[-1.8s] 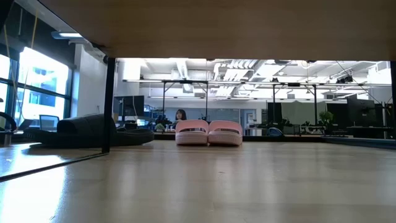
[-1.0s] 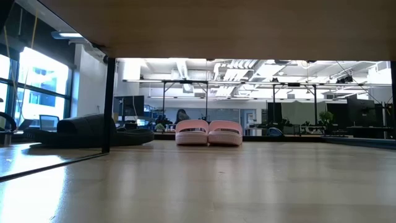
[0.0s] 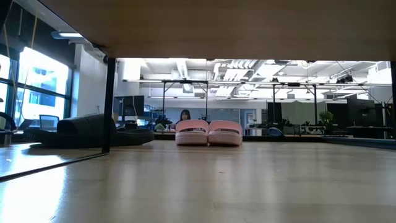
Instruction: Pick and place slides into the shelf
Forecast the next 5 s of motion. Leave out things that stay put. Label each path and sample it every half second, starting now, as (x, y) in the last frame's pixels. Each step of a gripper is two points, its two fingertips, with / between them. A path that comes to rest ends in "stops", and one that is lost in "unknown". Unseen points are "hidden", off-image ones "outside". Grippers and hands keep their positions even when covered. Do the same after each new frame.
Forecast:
right gripper: outside outside outside outside outside outside (258, 86)/(256, 84) (244, 95)/(241, 92) (227, 109)/(224, 106) (222, 122)/(221, 120) (223, 128)/(223, 125)

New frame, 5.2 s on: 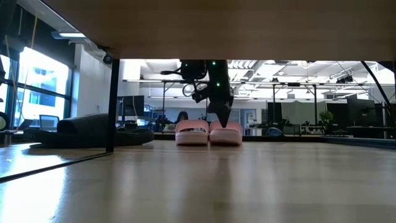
pink slide sandal: (226, 133) (225, 133) (233, 93) (239, 61) hidden hidden hidden hidden hidden hidden hidden

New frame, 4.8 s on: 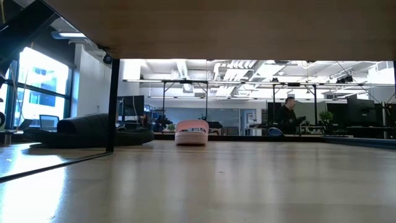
pink slide sandal: hidden hidden (280, 72) (267, 104) (288, 106) (309, 109) (322, 113) (323, 118) (326, 120) (329, 122) (331, 121)
left gripper: outside outside (241, 66)/(244, 56) (236, 87)/(240, 77) (247, 90)/(251, 79) (258, 92)/(262, 81) (266, 95)/(270, 83) (267, 97)/(272, 85) (273, 98)/(277, 86) (279, 100)/(284, 86) (282, 99)/(287, 84)

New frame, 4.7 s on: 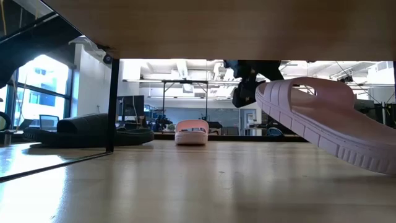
pink slide sandal: (330, 123) (331, 120) (333, 118) (333, 120) (333, 120) (334, 121) (334, 123) (331, 130) (326, 137) stops
left gripper: (282, 101)/(286, 87) (283, 97)/(287, 83) (284, 93)/(288, 79) (286, 94)/(293, 76) (286, 94)/(295, 76) (287, 94)/(295, 77) (287, 94)/(295, 79) (282, 93)/(290, 76) (277, 93)/(284, 72) (270, 87)/(275, 64) outside
right gripper: outside outside outside (319, 98)/(330, 97) (331, 102)/(344, 101) (332, 104)/(344, 102) (325, 108)/(338, 106) (327, 110)/(342, 108) (332, 113)/(348, 110) (328, 109)/(345, 107) (324, 101)/(342, 100)

